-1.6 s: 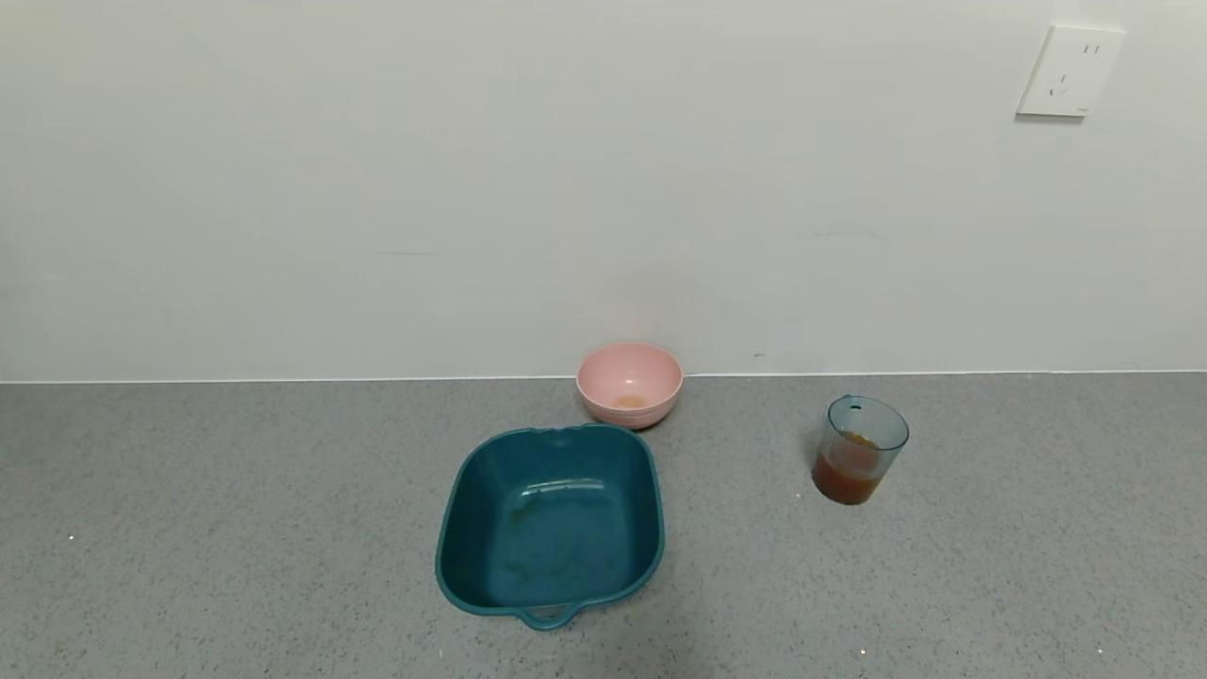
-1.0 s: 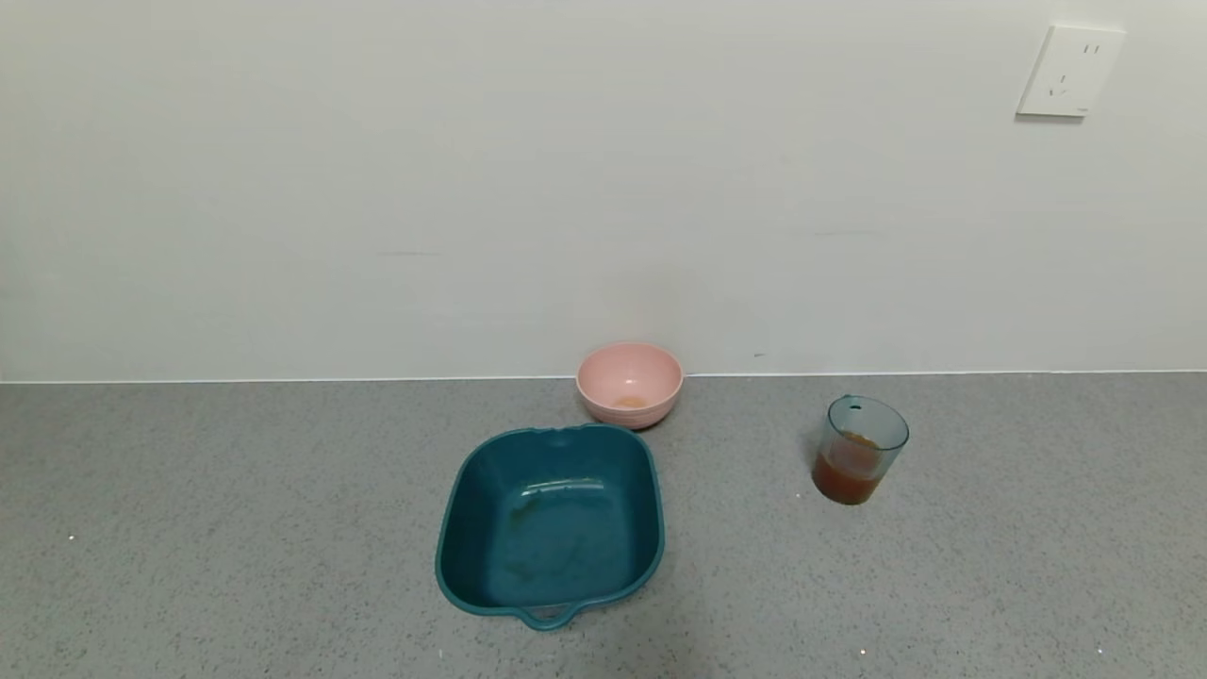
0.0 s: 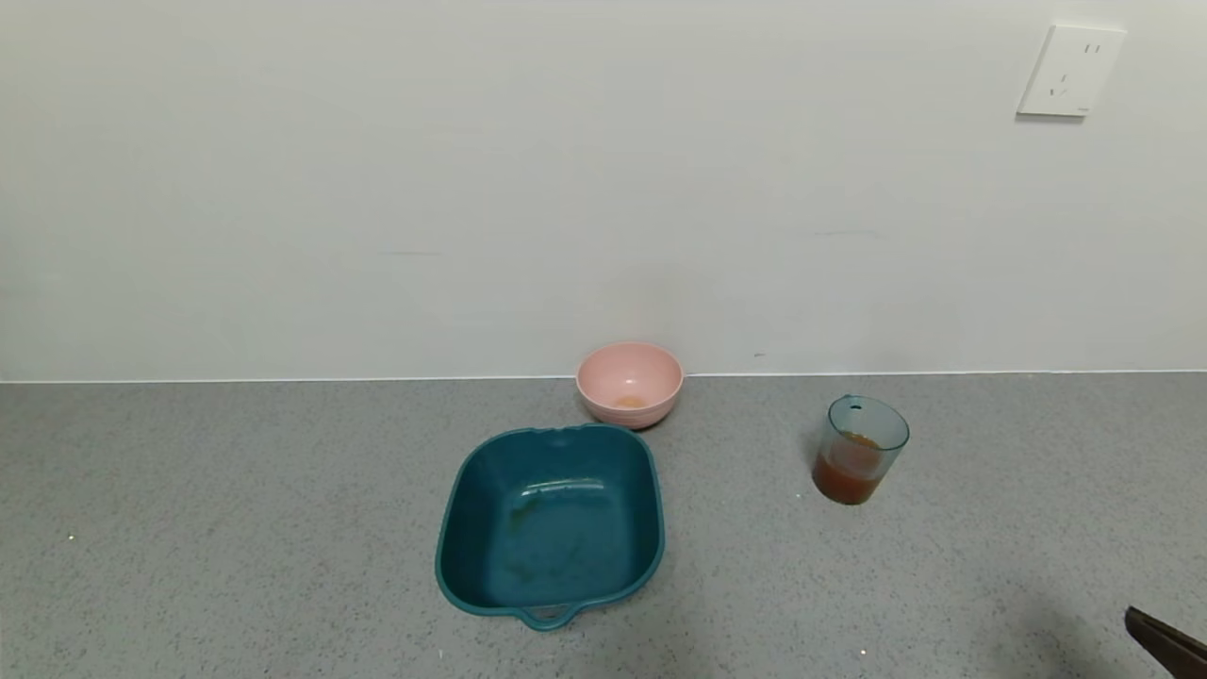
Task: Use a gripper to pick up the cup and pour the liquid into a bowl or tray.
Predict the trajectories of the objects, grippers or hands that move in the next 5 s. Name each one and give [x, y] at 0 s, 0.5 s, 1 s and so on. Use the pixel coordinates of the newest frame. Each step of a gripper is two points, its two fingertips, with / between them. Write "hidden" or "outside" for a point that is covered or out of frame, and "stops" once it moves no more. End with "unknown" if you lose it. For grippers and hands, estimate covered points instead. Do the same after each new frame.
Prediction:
translucent blue cup: [860, 449] [860, 449] [860, 449] [860, 449] [860, 449] [860, 449] [860, 448] [858, 446] [859, 445] [863, 437] [869, 421]
robot's right gripper: [1135, 620]/outside [1019, 584]/[1114, 561] [930, 553]/[1011, 531] [892, 529]/[966, 511] [859, 501]/[929, 483] [839, 479]/[907, 462] [826, 462]/[891, 447] [820, 456]/[884, 441] [827, 455]/[878, 444] [829, 453]/[880, 442] [833, 427]/[885, 416]

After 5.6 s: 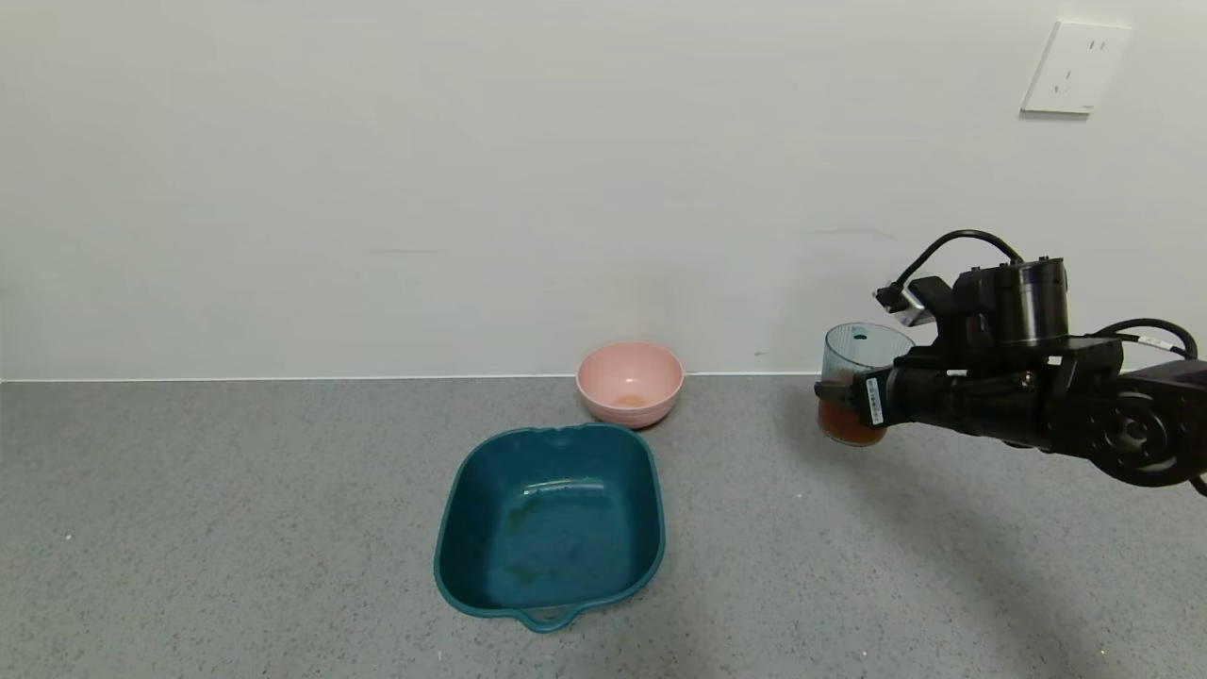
translucent blue cup: [864, 383] [830, 341] [769, 341] [711, 369] [663, 405] [651, 404] [648, 397] [652, 384] [658, 376] [666, 371] [677, 366]
robot's right gripper: [826, 390]/[884, 376] [789, 351]/[852, 333] [731, 355]/[795, 330] [677, 387]/[739, 347] [639, 437]/[692, 380] [643, 444]/[683, 378] [647, 430]/[677, 361] [657, 416]/[672, 343] [673, 404]/[675, 330] [679, 396]/[668, 323] [695, 385]/[669, 314]

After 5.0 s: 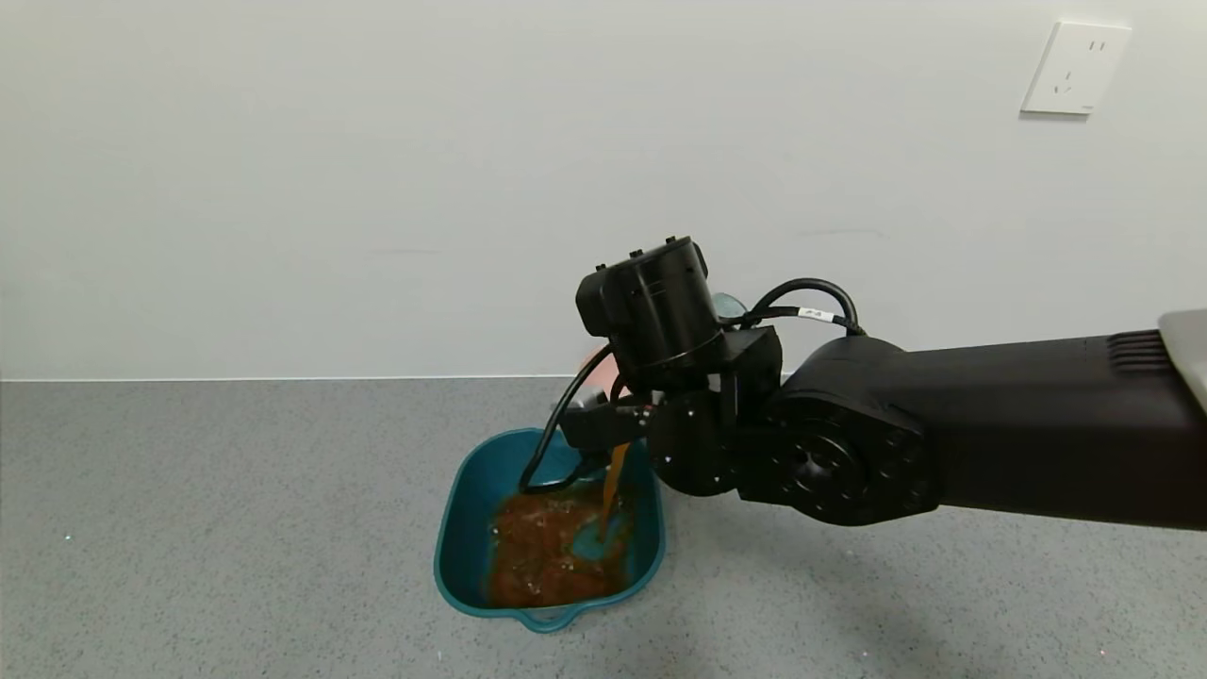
translucent blue cup: [677, 366] [686, 353] [675, 344] [674, 337] [678, 330] [697, 330] [764, 332] [866, 332] [951, 336] [970, 347] [956, 370]
robot's right gripper: [695, 385]/[669, 314] [703, 374]/[664, 306] [688, 364]/[650, 293] [679, 363]/[642, 289] [674, 355]/[666, 273] [672, 376]/[704, 300] [727, 345]/[788, 282] [831, 347]/[907, 309] [895, 358]/[971, 335] [925, 356]/[1001, 338] [909, 369]/[977, 358]

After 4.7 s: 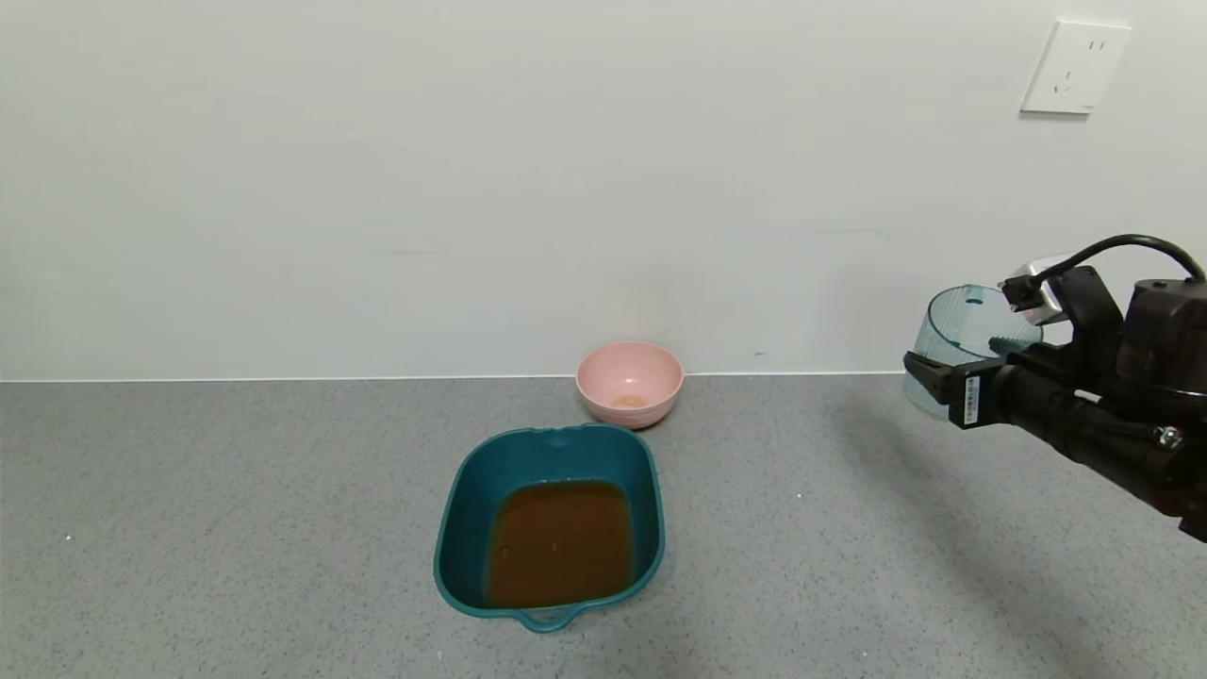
translucent blue cup: [969, 351] [949, 380] [929, 409] [911, 436] [907, 441] stops
robot's right gripper: [918, 362]/[992, 348] [903, 385]/[969, 374] [881, 426]/[941, 415] [871, 444]/[929, 432] [869, 448]/[927, 436] [867, 450]/[927, 437] [863, 450]/[931, 436] [864, 444]/[936, 430] [886, 428]/[965, 413] [913, 435]/[1001, 420] [976, 458]/[1081, 442]

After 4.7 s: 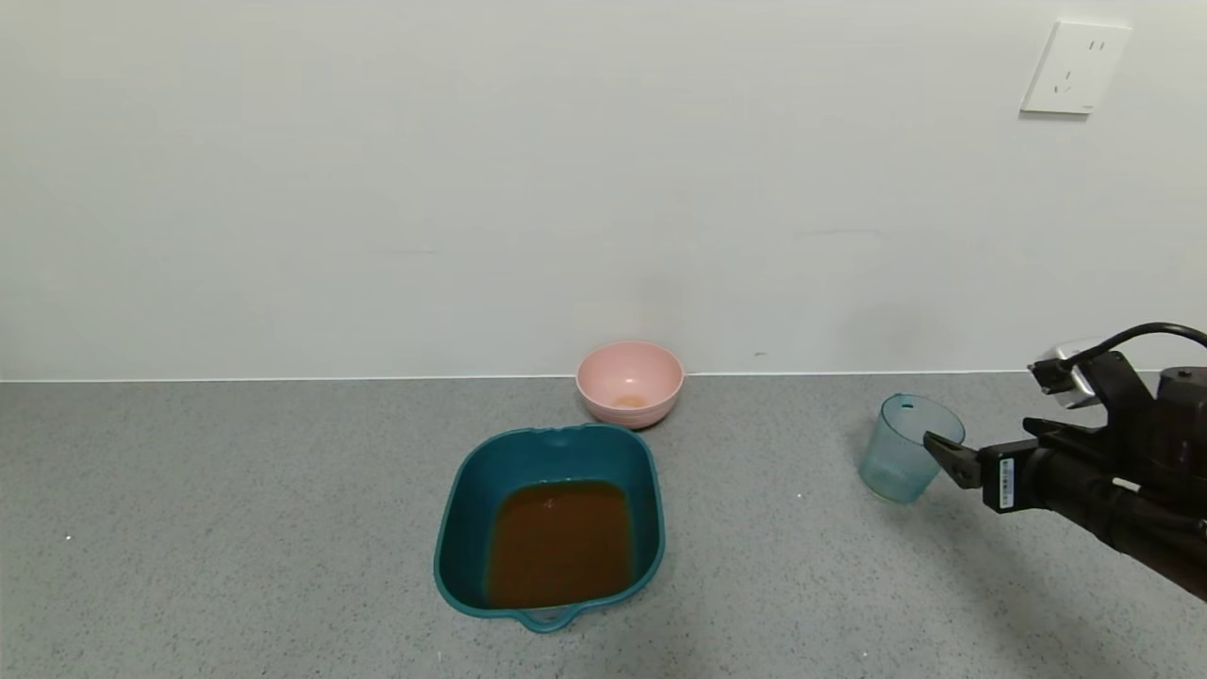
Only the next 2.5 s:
robot's right gripper: [939, 444]/[1034, 428] [1018, 479]/[1133, 461] [1148, 563]/outside outside outside outside

